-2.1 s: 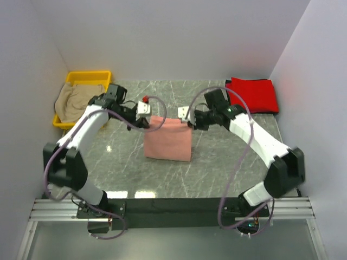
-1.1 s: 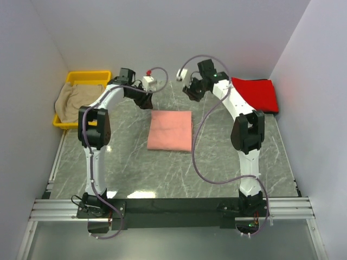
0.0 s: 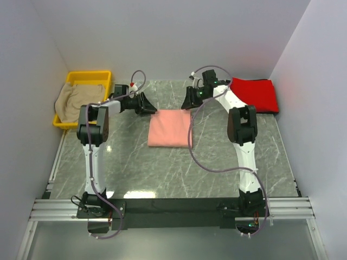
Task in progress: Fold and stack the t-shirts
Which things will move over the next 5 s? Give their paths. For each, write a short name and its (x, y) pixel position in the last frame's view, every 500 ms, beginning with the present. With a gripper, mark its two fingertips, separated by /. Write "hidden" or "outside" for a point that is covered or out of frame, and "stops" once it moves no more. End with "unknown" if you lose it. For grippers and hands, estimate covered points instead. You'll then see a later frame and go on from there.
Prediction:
pink t-shirt: (170, 128) (170, 128) (170, 127) (170, 127) (170, 127) (170, 127) (170, 127) (171, 126) (171, 125) (172, 124) (181, 117)
robot's left gripper: (155, 112)/(157, 110) (165, 119)/(167, 117) (158, 124)/(160, 122) (163, 143)/(165, 141) (155, 128)/(160, 128) (183, 136)/(186, 145) (186, 142)/(186, 145) (188, 140)/(188, 140) (188, 134)/(188, 134) (189, 132)/(189, 132) (184, 126)/(186, 130)
robot's right gripper: (181, 109)/(184, 109) (174, 126)/(177, 127) (178, 126)/(180, 127) (173, 146)/(174, 147) (184, 129)/(186, 130) (199, 132)/(204, 136) (198, 131)/(203, 137) (195, 131)/(199, 139) (183, 125)/(186, 133) (182, 120)/(184, 124) (185, 114)/(185, 114)

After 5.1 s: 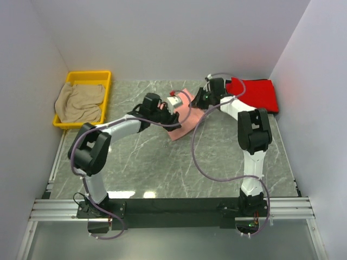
pink t-shirt: (183, 115) (215, 107) (229, 92) (233, 88) (238, 83) (243, 87) (248, 90) (250, 91) stops
robot's left gripper: (177, 120)/(182, 127) (166, 115)/(176, 126) (166, 117)/(177, 127) (167, 116)/(178, 126) (168, 117)/(178, 126) (168, 117)/(179, 126) (169, 117)/(179, 126) (167, 116)/(178, 125) (158, 108)/(170, 116) (129, 96)/(145, 103) (125, 132)/(141, 136)
robot's right gripper: (190, 106)/(190, 106) (223, 98)/(223, 98) (233, 82)/(233, 82) (236, 74)/(236, 74) (243, 71)/(243, 71) (254, 76)/(254, 76) (261, 85)/(261, 85) (262, 92)/(262, 92) (262, 91)/(273, 91) (262, 69)/(279, 70) (207, 137)/(219, 132)

